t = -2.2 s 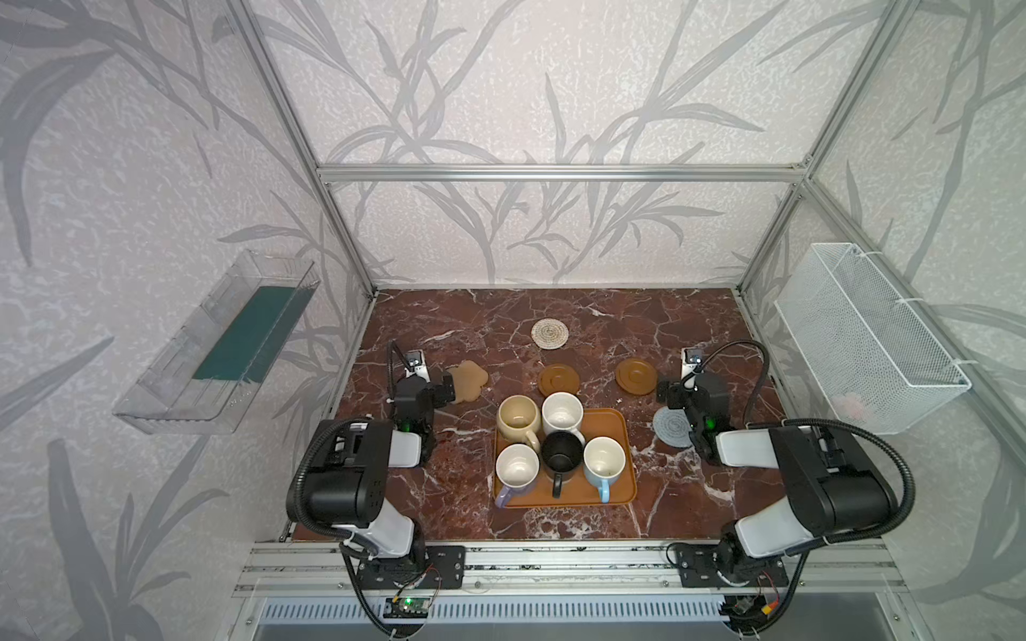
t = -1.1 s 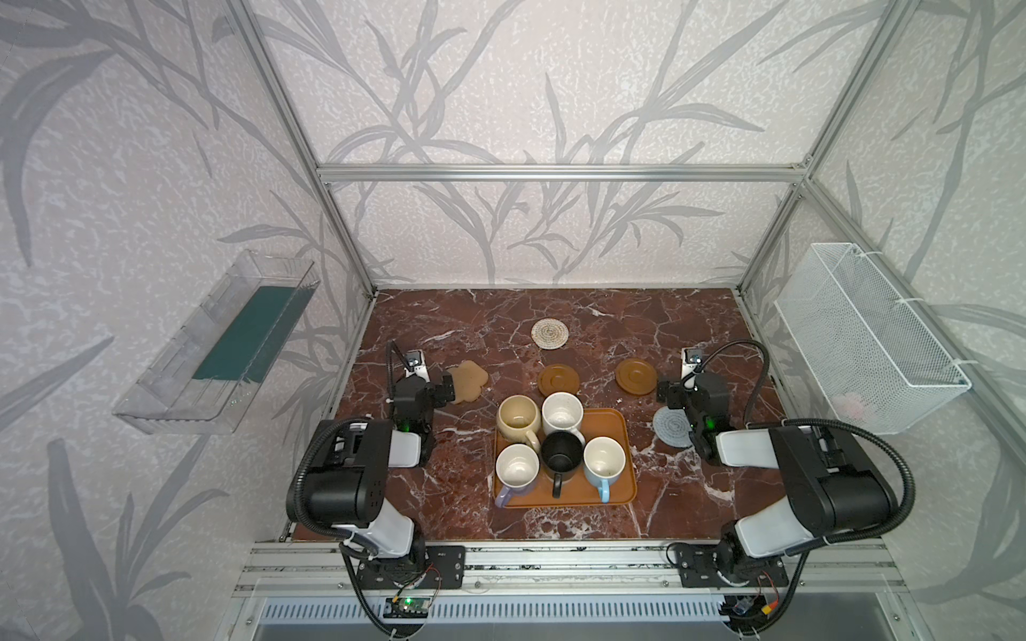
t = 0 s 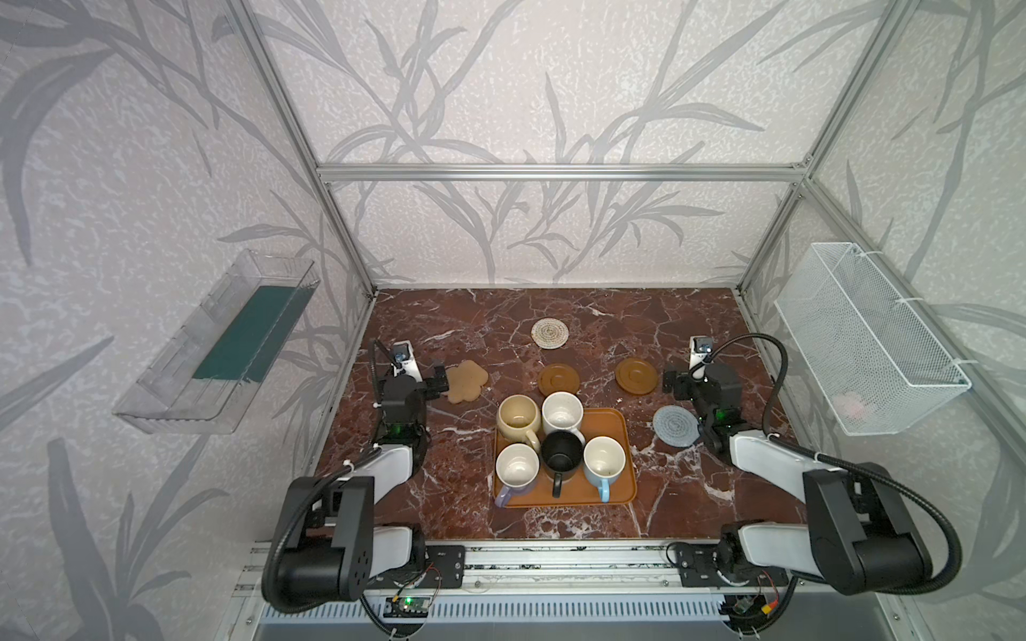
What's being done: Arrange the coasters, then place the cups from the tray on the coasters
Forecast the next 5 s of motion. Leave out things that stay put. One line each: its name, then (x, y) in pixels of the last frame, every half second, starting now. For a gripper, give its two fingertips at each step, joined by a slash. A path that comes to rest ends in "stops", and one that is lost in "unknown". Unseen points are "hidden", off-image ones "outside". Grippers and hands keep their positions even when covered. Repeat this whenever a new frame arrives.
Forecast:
robot's left gripper: (393, 366)/(435, 359) (397, 339)/(436, 323) (425, 370)/(458, 347) (442, 399)/(470, 382) (442, 406)/(465, 392) (442, 388)/(459, 379) (442, 376)/(458, 369) (438, 374)/(462, 362) (458, 327)/(492, 314) (500, 322)/(532, 316) (512, 332)/(543, 329)
robot's right gripper: (667, 363)/(709, 362) (659, 341)/(698, 342) (625, 340)/(661, 336) (601, 347)/(634, 341) (594, 354)/(625, 346) stops

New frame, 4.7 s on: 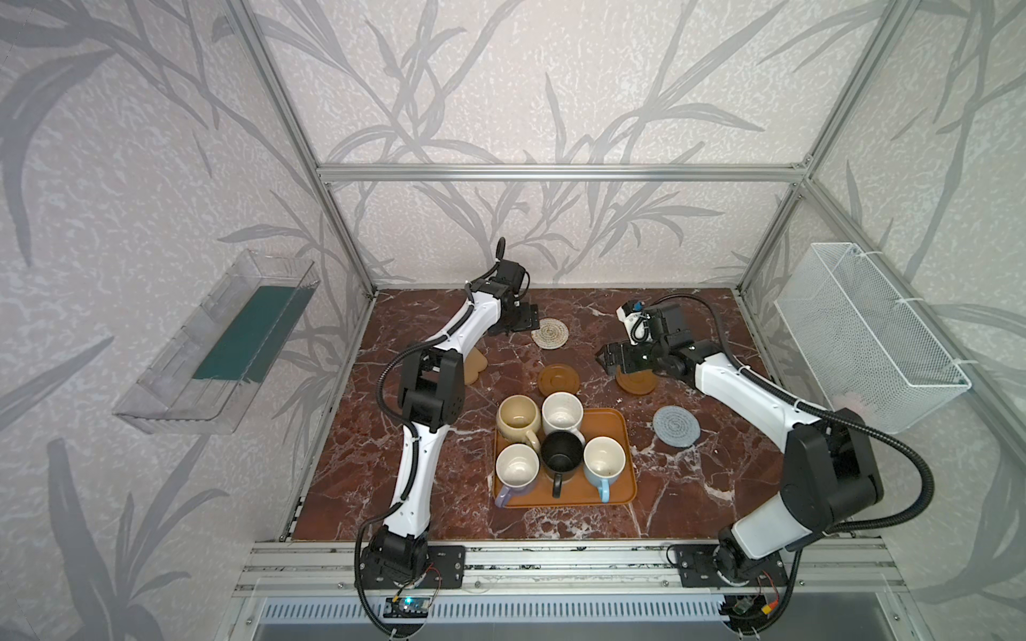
white patterned coaster: (550, 333) (550, 333) (547, 335) (537, 343) (523, 361) stops
robot's left gripper: (505, 329)/(536, 325) (515, 335)/(546, 333) (513, 338)/(542, 337) (507, 347)/(528, 348) (494, 363)/(513, 364) (489, 369)/(508, 369) (493, 360)/(512, 359) (486, 338)/(524, 332) (505, 364)/(539, 352) (496, 375)/(531, 361) (493, 370)/(528, 356)
robot's right gripper: (595, 358)/(627, 352) (593, 360)/(625, 354) (593, 362)/(625, 356) (593, 364)/(625, 357) (590, 365)/(621, 358) (585, 367)/(616, 361) (584, 368)/(614, 361) (583, 367)/(613, 359) (574, 379)/(596, 373) (567, 383)/(586, 375) (572, 378)/(586, 371)

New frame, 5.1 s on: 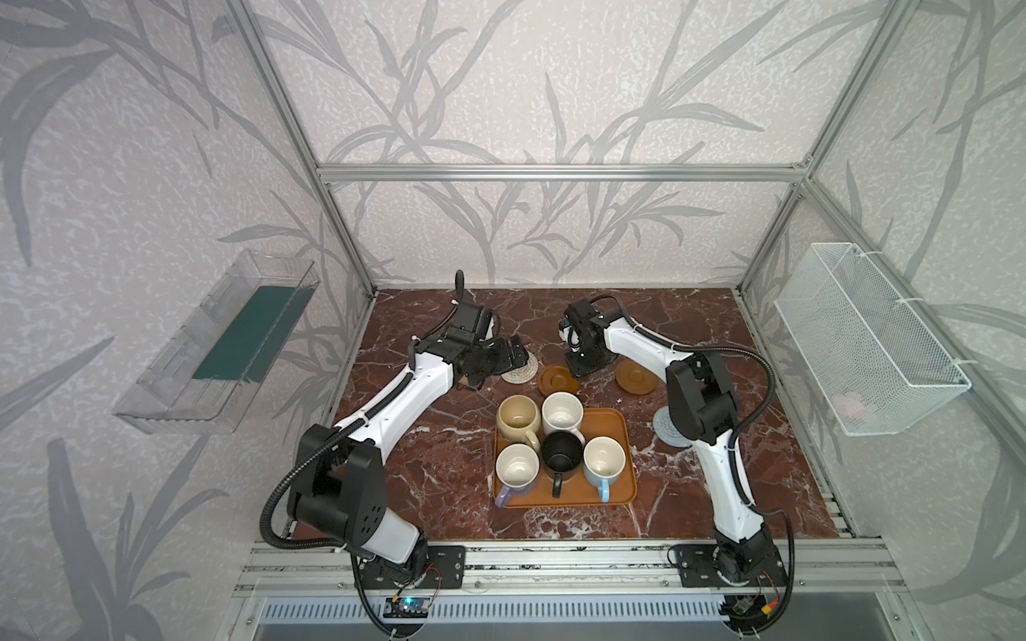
round brown wooden coaster: (558, 381) (571, 374) (574, 367) stops
robot's left gripper: (493, 370)/(528, 356) (494, 370)/(529, 355) (494, 372)/(529, 357) (494, 372)/(529, 357) (494, 372)/(529, 357) (493, 369)/(529, 354) (509, 358)/(545, 345) (539, 367)/(576, 360) (546, 364)/(584, 358) (552, 361)/(589, 355) (555, 352)/(593, 346)
robot's right gripper: (573, 375)/(586, 369) (576, 361)/(587, 356) (573, 352)/(583, 348) (569, 350)/(580, 347) (568, 349)/(578, 347) (561, 342)/(580, 338) (579, 336)/(616, 328) (620, 370)/(658, 371) (633, 378)/(669, 383) (642, 381)/(667, 385) (640, 377)/(659, 379)

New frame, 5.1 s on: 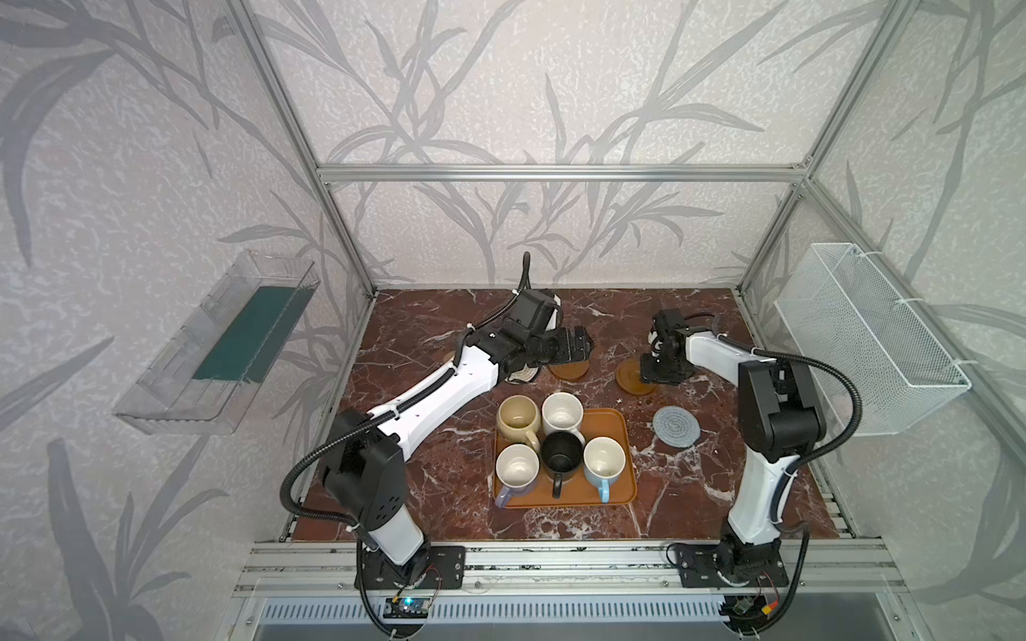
round brown wooden coaster: (636, 377) (635, 375) (622, 365) (612, 365) stops
blue-gray round coaster: (675, 426) (675, 426) (675, 426) (675, 426) (675, 426) (675, 426) (675, 426) (676, 426) (677, 425) (672, 409) (667, 386)
robot's left gripper: (557, 351)/(594, 345) (558, 353)/(595, 347) (556, 352)/(594, 346) (556, 352)/(593, 346) (554, 353)/(591, 347) (553, 351)/(591, 345) (574, 361)/(610, 358) (585, 380)/(624, 382) (585, 383)/(623, 385) (583, 383)/(622, 385) (571, 377)/(610, 379)
robot's right gripper: (640, 379)/(658, 380) (639, 376)/(654, 377) (628, 366)/(641, 366) (620, 365)/(633, 365) (616, 364)/(635, 364) (623, 340)/(662, 336) (650, 380)/(691, 382) (651, 419)/(685, 424) (655, 430)/(680, 436) (651, 416)/(675, 421) (646, 389)/(668, 393)

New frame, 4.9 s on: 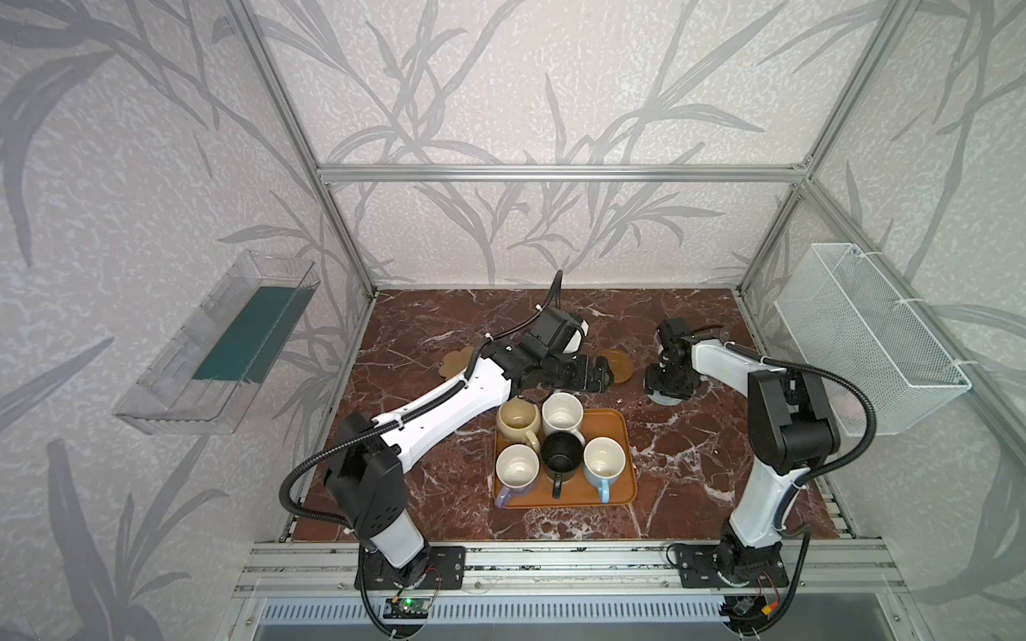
robot's left gripper: (574, 377)/(613, 379) (555, 380)/(595, 380) (550, 383)/(590, 383) (546, 380)/(586, 380) (532, 381)/(573, 380) (517, 397)/(559, 394) (500, 414)/(543, 412) (496, 430)/(536, 427) (502, 431)/(539, 429) stops
robot's right gripper: (646, 392)/(669, 396) (647, 388)/(668, 391) (644, 375)/(663, 377) (648, 373)/(667, 375) (651, 385)/(670, 388) (648, 378)/(667, 380) (642, 372)/(671, 375) (634, 364)/(673, 366) (634, 373)/(673, 375) stops

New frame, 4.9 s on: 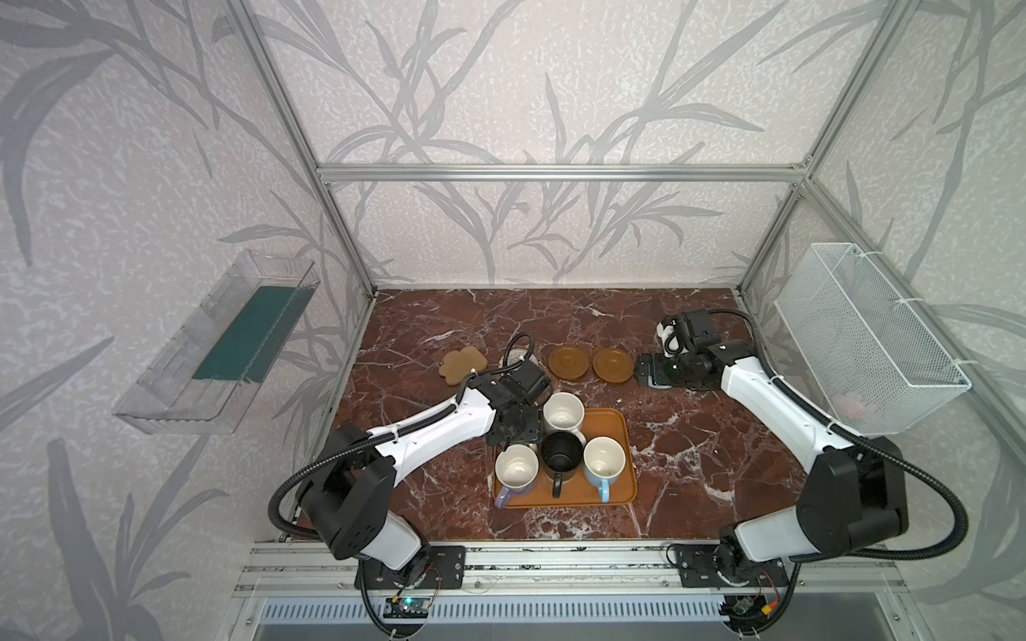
robot's left gripper: (504, 436)/(535, 435) (511, 435)/(541, 432) (515, 428)/(543, 424) (520, 434)/(543, 428) (523, 436)/(541, 429) (528, 440)/(542, 434) (532, 444)/(540, 440) (528, 442)/(535, 439) (525, 430)/(532, 428) (517, 416)/(524, 415) (490, 389)/(497, 388)
robot's right gripper: (634, 374)/(672, 376) (634, 374)/(672, 376) (635, 376)/(673, 379) (636, 376)/(674, 378) (638, 376)/(676, 380) (639, 381)/(677, 384) (639, 379)/(677, 383) (640, 377)/(678, 380) (630, 369)/(664, 369) (603, 379)/(630, 371) (557, 381)/(581, 370)

